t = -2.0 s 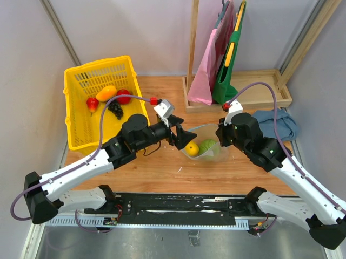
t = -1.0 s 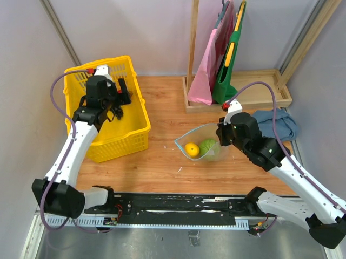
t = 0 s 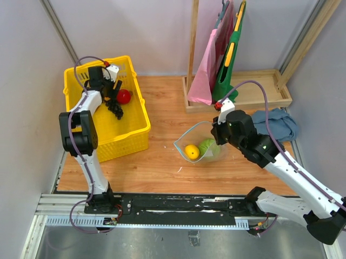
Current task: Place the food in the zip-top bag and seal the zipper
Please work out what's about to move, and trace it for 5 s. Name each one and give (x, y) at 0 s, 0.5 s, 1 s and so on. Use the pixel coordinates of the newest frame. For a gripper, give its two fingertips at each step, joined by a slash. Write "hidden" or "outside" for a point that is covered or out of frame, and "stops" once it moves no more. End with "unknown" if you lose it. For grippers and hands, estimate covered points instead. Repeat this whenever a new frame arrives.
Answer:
orange mango: hidden hidden hidden hidden (132, 121) (133, 124) (133, 124) (131, 125) (126, 119) (131, 106) (146, 99)
robot's left gripper: (101, 87)/(115, 93) (104, 90)/(115, 95) (103, 91)/(115, 97) (103, 89)/(115, 91) (108, 86)/(115, 86) (114, 108)/(127, 104) (122, 125)/(134, 116) (124, 131)/(135, 123) (122, 125)/(133, 119) (119, 106)/(132, 101) (146, 100)/(158, 102)

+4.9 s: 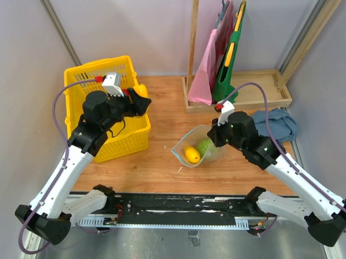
clear zip-top bag: (200, 146) (200, 146) (200, 146) (200, 145) (201, 144) (201, 144) (198, 143) (191, 143) (195, 144) stops
orange mango: (141, 96) (166, 114) (192, 132) (195, 138) (195, 139) (196, 141) (194, 140) (189, 139) (189, 143) (190, 145) (190, 146)
yellow lemon: (192, 154) (192, 155) (191, 155) (191, 154) (189, 152) (187, 151) (186, 150) (176, 150) (183, 156) (186, 157) (187, 158)
green cabbage: (207, 148) (207, 148) (207, 148) (208, 150) (207, 151) (207, 152) (204, 152) (194, 151) (201, 152) (203, 152) (204, 153)
robot's left gripper: (137, 99)/(150, 99) (177, 116)/(186, 125) (198, 132)/(206, 144) (193, 133)/(202, 148) (186, 133)/(197, 148) (171, 130)/(185, 141) (173, 134)/(173, 134) (178, 128)/(178, 128) (175, 126)/(178, 128) (158, 111)/(176, 118) (108, 96)/(128, 90)
robot's right gripper: (208, 133)/(208, 133) (207, 133)/(207, 133) (207, 134)/(207, 133) (207, 134)/(207, 133) (207, 134)/(207, 133) (207, 133)/(207, 133) (211, 133)/(211, 133) (217, 133)/(218, 133) (214, 134)/(215, 134) stops

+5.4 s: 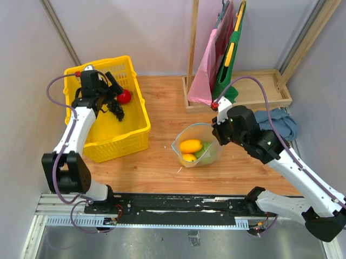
round red apple: (123, 97) (123, 97) (124, 97) (124, 98) (121, 97) (125, 95) (145, 106) (179, 133) (189, 134) (197, 137) (195, 145)
robot's left gripper: (106, 98)/(121, 88) (111, 99)/(123, 88) (118, 101)/(129, 91) (120, 99)/(130, 91) (113, 95)/(124, 88) (116, 92)/(130, 87) (141, 105)/(154, 107) (176, 128)/(187, 136) (193, 133)/(206, 142) (192, 133)/(207, 140) (192, 136)/(207, 146)

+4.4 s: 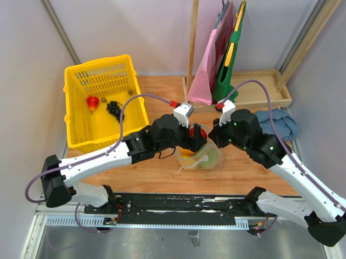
clear zip-top bag: (199, 148) (199, 148) (198, 148) (194, 146) (189, 143) (191, 142) (195, 143) (199, 144) stops
orange mango: (189, 148) (189, 148) (190, 147) (186, 144) (179, 139) (181, 138) (188, 141) (193, 143) (197, 143) stops
round red apple: (197, 136) (195, 144) (194, 153) (194, 153) (194, 150) (198, 148) (203, 150) (207, 151) (212, 151) stops
yellow lemon: (188, 159) (188, 159) (188, 159) (182, 157) (173, 154) (175, 153) (182, 155) (189, 157) (195, 157) stops
green cabbage: (208, 157) (208, 157) (208, 157) hidden hidden hidden hidden hidden (212, 147) stops
robot's left gripper: (192, 133)/(206, 140) (193, 135)/(208, 145) (184, 132)/(202, 143) (169, 132)/(185, 140) (179, 133)/(179, 133) (188, 132)/(188, 132) (177, 132)/(177, 132) (176, 128)/(182, 131) (155, 109)/(173, 113) (108, 97)/(127, 94) (90, 98)/(107, 96)
robot's right gripper: (209, 135)/(209, 135) (208, 135)/(209, 134) (209, 135)/(209, 134) (209, 134)/(209, 134) (215, 132)/(215, 132) (216, 133)/(216, 133) (219, 130)/(219, 130) (219, 130)/(219, 130) (218, 130)/(218, 130) (216, 131)/(217, 131) (213, 133)/(213, 133)

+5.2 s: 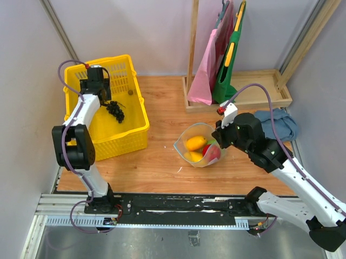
red pear-shaped fruit: hidden hidden hidden hidden hidden hidden (144, 93) (176, 119) (197, 127) (199, 133) (194, 147)
robot's left gripper: (87, 98)/(103, 97) (89, 101)/(104, 100) (89, 101)/(101, 101) (92, 102)/(103, 101) (93, 99)/(104, 97) (103, 92)/(115, 90) (131, 90)/(143, 92) (176, 116)/(184, 127) (198, 123)/(204, 136) (200, 129)/(204, 142) (199, 131)/(203, 149)

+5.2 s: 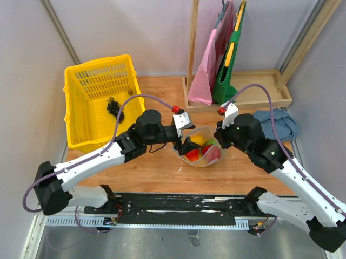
bunch of dark grapes: (116, 111) (116, 111) (116, 111) (116, 111) (116, 111) (115, 112) (116, 111) (121, 98) (144, 96) (166, 114) (188, 133)
robot's left gripper: (196, 128)/(201, 146) (171, 105)/(188, 117) (113, 100)/(132, 95) (101, 110)/(116, 102) (108, 115)/(120, 108) (114, 111)/(115, 110) (114, 111)/(115, 110) (118, 95)/(119, 95) (142, 94)/(143, 94) (176, 116)/(176, 116) (192, 136)/(193, 137)

